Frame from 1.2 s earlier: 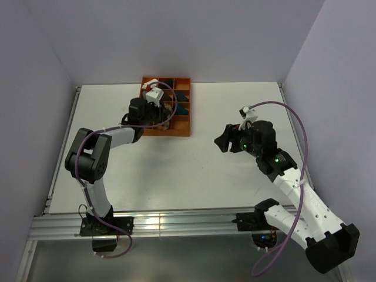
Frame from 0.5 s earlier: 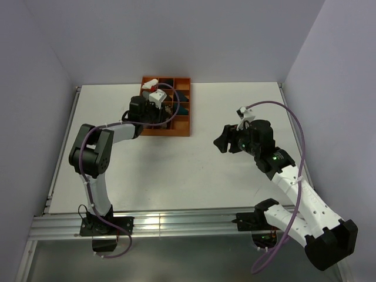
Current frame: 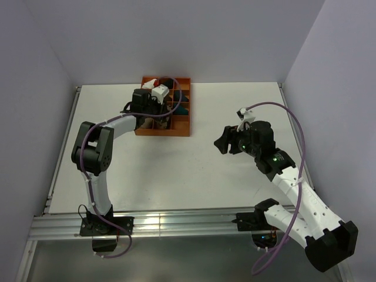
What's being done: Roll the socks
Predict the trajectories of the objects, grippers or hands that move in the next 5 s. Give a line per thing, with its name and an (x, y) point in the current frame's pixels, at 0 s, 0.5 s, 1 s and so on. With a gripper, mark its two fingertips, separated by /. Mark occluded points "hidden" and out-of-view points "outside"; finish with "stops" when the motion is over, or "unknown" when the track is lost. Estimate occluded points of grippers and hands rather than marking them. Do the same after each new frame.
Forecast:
robot's left gripper: (166, 112)/(170, 114) (164, 114)/(168, 116) (165, 114)/(168, 117) (165, 117)/(168, 120) (165, 123)/(167, 126) (165, 124)/(168, 127) (161, 121)/(167, 128) (158, 118)/(166, 125) (160, 120)/(164, 123) (161, 122)/(164, 125) (154, 115)/(163, 121)

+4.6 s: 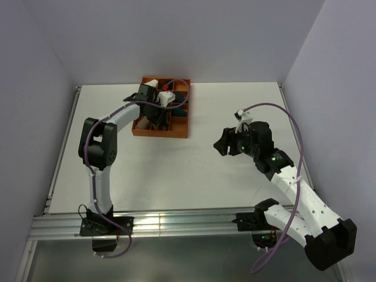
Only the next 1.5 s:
robot's left gripper: (161, 122)/(164, 125) (149, 103)/(161, 109) (67, 96)/(92, 86) (40, 132)/(62, 116)
robot's right gripper: (214, 145)/(225, 142) (222, 138)/(234, 136) (267, 126)/(290, 130) (293, 135)/(318, 142)

